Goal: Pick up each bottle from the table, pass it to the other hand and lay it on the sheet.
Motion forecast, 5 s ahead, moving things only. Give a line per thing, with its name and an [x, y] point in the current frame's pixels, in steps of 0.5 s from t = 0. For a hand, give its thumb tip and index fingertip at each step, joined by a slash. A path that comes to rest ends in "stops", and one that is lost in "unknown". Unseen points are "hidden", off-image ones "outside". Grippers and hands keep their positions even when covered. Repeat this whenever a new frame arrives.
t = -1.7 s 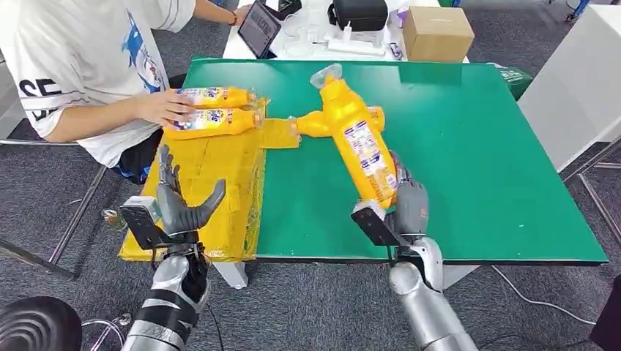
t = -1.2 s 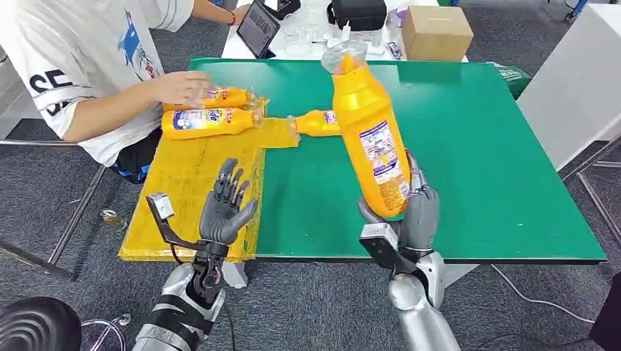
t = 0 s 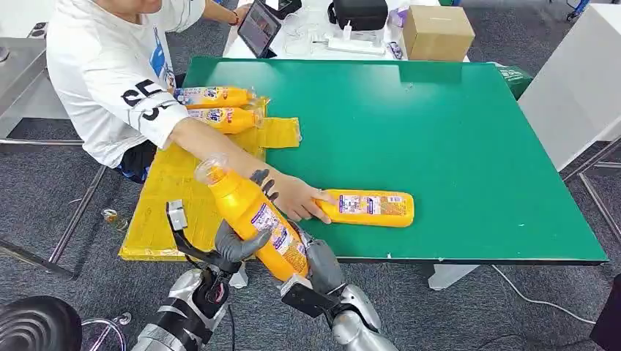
orange detergent bottle: [256, 221] [258, 221] [256, 215] [232, 183] [198, 159] [199, 167] [193, 191] [202, 204] stops
left robot hand: [269, 231]/[260, 172] [275, 230]/[265, 179] [277, 223]/[263, 180] [258, 188]/[226, 158] [228, 161]/[189, 140] [225, 174]/[213, 139] [222, 197]/[218, 166] [224, 216]/[227, 179] [224, 203]/[216, 166] [222, 182]/[199, 149] [215, 165]/[168, 120]
right robot hand: [281, 276]/[293, 223] [277, 280]/[292, 222] [278, 277]/[294, 216] [303, 251]/[308, 188] [344, 244]/[352, 166] [355, 201]/[416, 140] [343, 195]/[415, 140] [330, 200]/[398, 144] [321, 205]/[382, 148] [313, 210]/[368, 152] [314, 214]/[349, 156]
human hand on the left: [327, 194]/[337, 204] outside outside [148, 9]/[154, 15] [147, 38]/[156, 43] [122, 27]/[130, 33] [124, 30]/[132, 36] [127, 33]/[135, 39] [128, 34]/[137, 40] [129, 35]/[138, 41] [124, 36]/[135, 38]
human hand on the right: [245, 15]/[254, 6] [245, 15]/[254, 6] [245, 15]/[254, 7] [245, 15]/[254, 6] [228, 22]/[235, 17] [139, 61]/[138, 73] [135, 68]/[140, 81] [138, 75]/[147, 88] [139, 78]/[148, 91] [139, 79]/[148, 94] [168, 70]/[177, 79]

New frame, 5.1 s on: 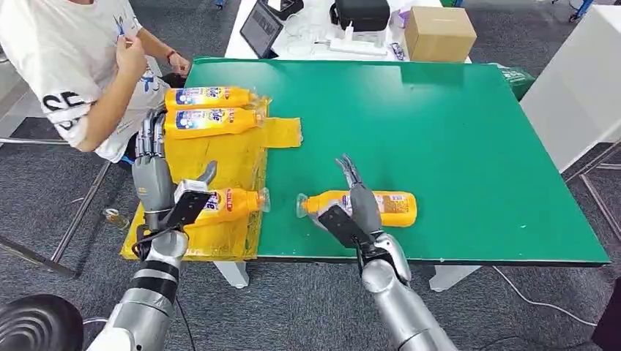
orange detergent bottle: [205, 206] [210, 184] [211, 143] stops
orange detergent bottle: [357, 207] [357, 207] [359, 206] [355, 201] [351, 197] [345, 190] [339, 182] [337, 179] [337, 179] [346, 173] [353, 165]
left robot hand: [213, 162]/[161, 113] [227, 172]/[168, 125] [234, 177]/[179, 131] [239, 180]/[187, 133] [244, 183]/[196, 136] [247, 186]/[200, 139] [250, 190]/[203, 143] [251, 191]/[204, 144] [250, 191]/[204, 144] [263, 202]/[230, 151] [282, 218]/[271, 162]
right robot hand: [314, 215]/[344, 157] [353, 226]/[361, 174] [361, 224]/[363, 174] [370, 225]/[372, 179] [378, 226]/[380, 185] [368, 221]/[376, 183] [358, 215]/[371, 180] [354, 213]/[370, 179] [354, 213]/[370, 179] [355, 211]/[379, 175] [351, 210]/[387, 171]
human hand on the left: [122, 37]/[134, 38] [176, 163]/[171, 189] [172, 68]/[188, 85] [160, 60]/[173, 73] [148, 51]/[157, 61] [148, 51]/[158, 60] [148, 50]/[159, 59] [150, 48]/[160, 58] [149, 39]/[160, 46] [143, 15]/[155, 15] outside

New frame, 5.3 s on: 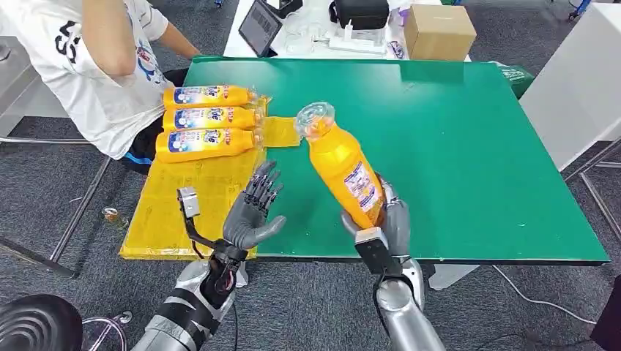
orange detergent bottle: [343, 168] [278, 208] [279, 208] [279, 207] [275, 208] [268, 201] [217, 170] [205, 169] [194, 169] [192, 182] [194, 198]
left robot hand: [283, 218]/[272, 162] [289, 221]/[279, 162] [292, 221]/[285, 168] [295, 221]/[291, 173] [292, 223]/[290, 178] [287, 205]/[269, 173] [236, 164]/[197, 143] [229, 170]/[208, 143] [223, 177]/[220, 143] [222, 190]/[222, 156] [223, 204]/[222, 174]
right robot hand: [344, 214]/[378, 175] [286, 255]/[310, 213] [281, 255]/[309, 215] [277, 255]/[308, 216] [274, 257]/[305, 217] [267, 252]/[297, 196] [292, 234]/[306, 178] [334, 233]/[370, 157] [376, 233]/[434, 135] [376, 234]/[428, 134] [367, 235]/[404, 139]
human hand on the left: outside outside outside outside outside [146, 22]/[156, 26] [149, 34]/[162, 40] [151, 35]/[163, 41] stops

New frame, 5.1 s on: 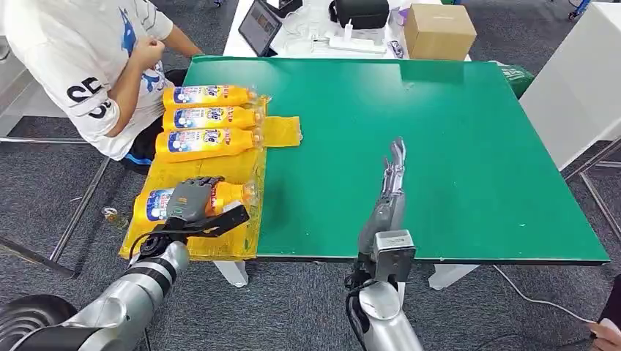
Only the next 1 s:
left robot hand: [223, 207]/[222, 177] [235, 217]/[229, 176] [245, 213]/[241, 173]
right robot hand: [365, 236]/[399, 140] [353, 238]/[380, 147] [348, 235]/[369, 149]
human hand on the left: [152, 40]/[163, 45] [184, 34]/[200, 41] [236, 38]/[252, 41]

